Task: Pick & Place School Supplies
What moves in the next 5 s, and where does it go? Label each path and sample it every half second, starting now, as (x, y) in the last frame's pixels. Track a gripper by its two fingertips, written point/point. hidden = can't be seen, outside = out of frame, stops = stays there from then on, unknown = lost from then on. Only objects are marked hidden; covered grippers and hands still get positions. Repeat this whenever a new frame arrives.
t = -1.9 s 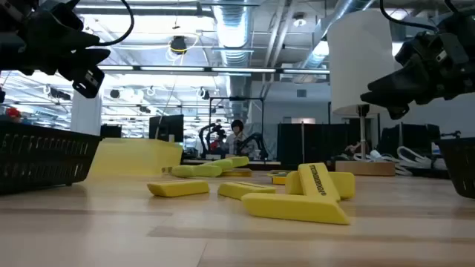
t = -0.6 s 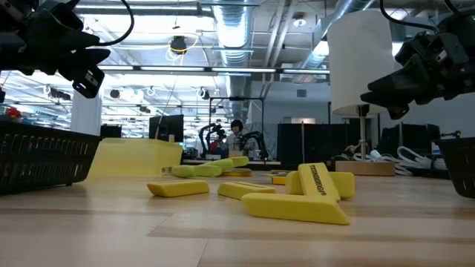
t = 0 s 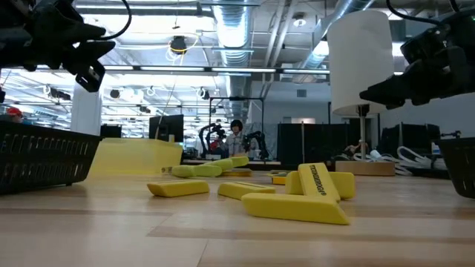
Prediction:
robot's left gripper: (115, 46)/(106, 35) (115, 33)/(106, 22) outside outside outside outside (187, 35)/(186, 25) (229, 69)/(229, 64) (272, 104)/(270, 106) (271, 141)/(267, 149) (280, 150)/(276, 161)
robot's right gripper: (366, 91)/(359, 96) (366, 86)/(359, 92) (375, 4)/(368, 19) (363, 43)/(361, 58) (363, 60)/(362, 75) outside outside outside outside outside outside

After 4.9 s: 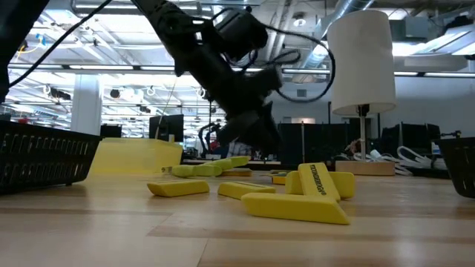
yellow crayon box: (295, 174) (295, 174) (295, 174) (297, 174) (308, 148) (305, 100) (229, 81) (170, 97) (157, 120) (144, 143) hidden
robot's left gripper: (280, 143)/(278, 153) (276, 162)/(272, 174) (279, 161)/(276, 169) (283, 171)/(281, 180) (282, 169)/(282, 169) (288, 73)/(288, 73) (203, 57)/(203, 57) (151, 91)/(151, 91) (121, 124)/(121, 124) (130, 131)/(130, 131) (135, 133)/(137, 133)

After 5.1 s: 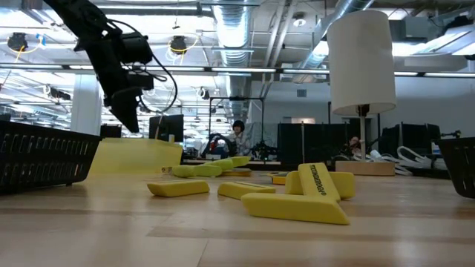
yellow crayon box: (306, 179) (306, 179) (306, 179) (306, 179) (306, 179) (306, 179) (306, 179) (320, 181) stops
robot's left gripper: (134, 130)/(137, 131) (153, 100)/(156, 93) (211, 72)/(213, 52) (242, 96)/(246, 74) (265, 135)/(272, 119) (253, 150)/(260, 138) (252, 167)/(260, 155) (275, 173)/(283, 162) (280, 155)/(289, 143) (289, 140)/(296, 130) (272, 165)/(278, 158)

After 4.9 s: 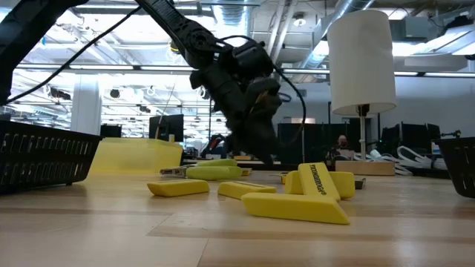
yellow crayon box: (323, 181) (323, 181) (341, 183) (349, 170) (322, 100) (245, 70) (183, 75) (146, 104) (124, 138) (137, 165) (137, 165)
robot's left gripper: (272, 161)/(279, 153) (273, 180)/(280, 171) (286, 181)/(294, 172) (307, 172)/(307, 172) (302, 77)/(302, 77) (232, 43)/(232, 43) (169, 55)/(169, 55) (135, 79)/(135, 79) (121, 112)/(121, 112) (122, 117)/(129, 110) (178, 66)/(180, 52)

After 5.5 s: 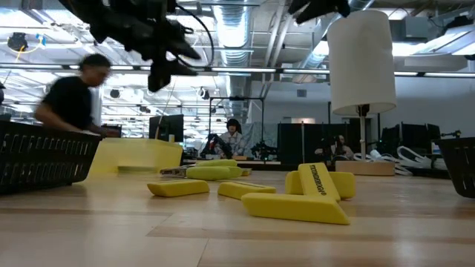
translucent yellow plastic bin: (134, 157) (134, 157) (134, 157) (133, 156) (143, 156) (153, 156) (153, 156) (153, 156) (152, 156) (149, 156) (146, 156)
robot's left gripper: (197, 76)/(200, 63) (202, 136)/(207, 128) (204, 138)/(209, 134) (196, 166)/(199, 165) (221, 145)/(222, 143) (231, 124)/(231, 122) (221, 121)/(222, 119) (206, 132)/(207, 131) (176, 155)/(176, 154) (142, 160)/(143, 160) (108, 160)/(108, 160)
robot's right gripper: (287, 18)/(294, 26) (282, 27)/(289, 35) (281, 23)/(288, 32) (278, 20)/(286, 29) (272, 12)/(279, 22) outside/(274, 11) (273, 25)/(280, 31) (249, 60)/(256, 66) (243, 50)/(250, 58) stops

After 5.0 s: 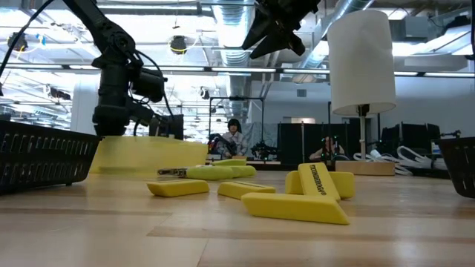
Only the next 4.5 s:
robot's left gripper: (108, 160)/(108, 160) (96, 159)/(96, 159) (123, 124)/(124, 122) (170, 61)/(172, 55) (182, 55)/(184, 49) stops
robot's right gripper: (242, 49)/(249, 57) (242, 49)/(249, 57) (262, 44)/(268, 51) (256, 102)/(260, 107) (243, 126)/(248, 130) (258, 136)/(264, 139) (253, 151)/(263, 157) (249, 159)/(264, 169) (248, 160)/(261, 170) (245, 157)/(258, 167)

